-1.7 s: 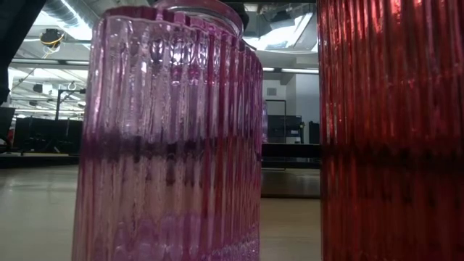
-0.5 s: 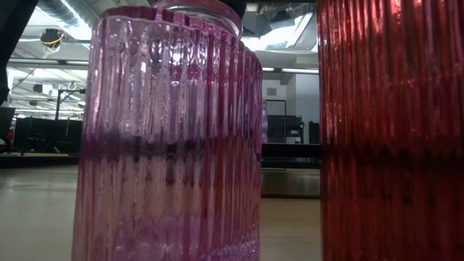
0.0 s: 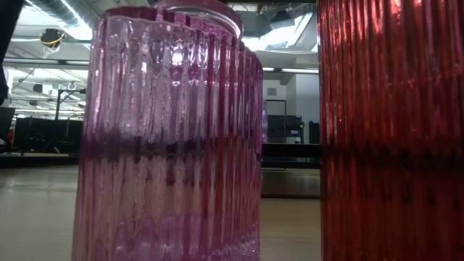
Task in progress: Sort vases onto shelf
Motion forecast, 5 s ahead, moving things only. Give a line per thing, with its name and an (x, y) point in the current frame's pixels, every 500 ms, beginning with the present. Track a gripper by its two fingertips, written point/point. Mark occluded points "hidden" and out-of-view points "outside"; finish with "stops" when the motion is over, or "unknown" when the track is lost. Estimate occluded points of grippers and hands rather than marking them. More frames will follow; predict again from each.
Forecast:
clear glass vase: hidden hidden hidden hidden hidden hidden hidden (302, 96) (288, 104) (281, 116) (277, 120)
right gripper: outside outside outside outside outside outside outside (308, 80)/(313, 83) (290, 89)/(295, 92) (282, 101)/(287, 103) (278, 106)/(284, 107)

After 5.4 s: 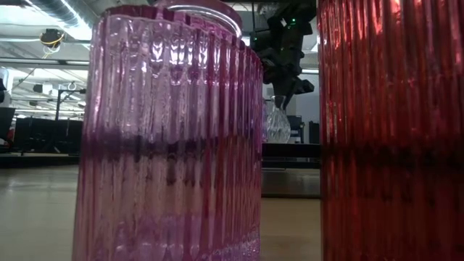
left gripper: outside outside outside outside outside outside outside (116, 57)/(125, 57) (117, 70)/(126, 70) (111, 90)/(120, 90) (107, 110)/(117, 110)
right gripper: (278, 108)/(284, 109) (277, 112)/(283, 114) (273, 112)/(278, 115) (279, 112)/(286, 117) (277, 111)/(284, 115) (276, 100)/(285, 102) (286, 60)/(293, 66) outside outside outside outside

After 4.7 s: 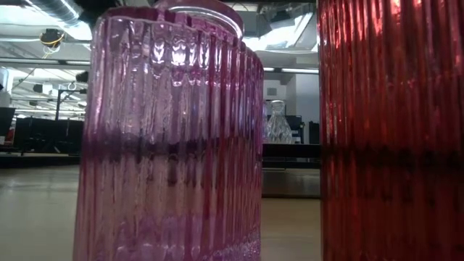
left gripper: (109, 99)/(117, 99) (106, 118)/(116, 118) (100, 106)/(119, 106) (123, 47)/(141, 47) outside outside outside outside outside outside outside

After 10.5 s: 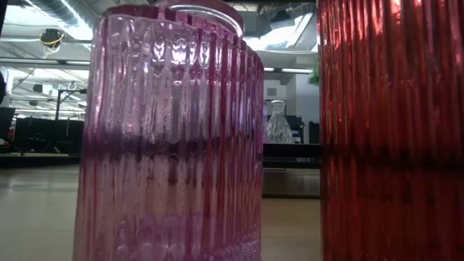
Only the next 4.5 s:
green glass vase: (339, 49) (303, 64) (276, 78) (267, 88) (263, 99) (262, 103) stops
right gripper: outside (310, 36)/(318, 35) (278, 57)/(284, 52) (267, 64)/(275, 61) (264, 74)/(272, 70) (262, 78)/(270, 75) (262, 78)/(270, 75) (262, 78)/(270, 75) (260, 77)/(268, 74) (257, 75)/(266, 72)

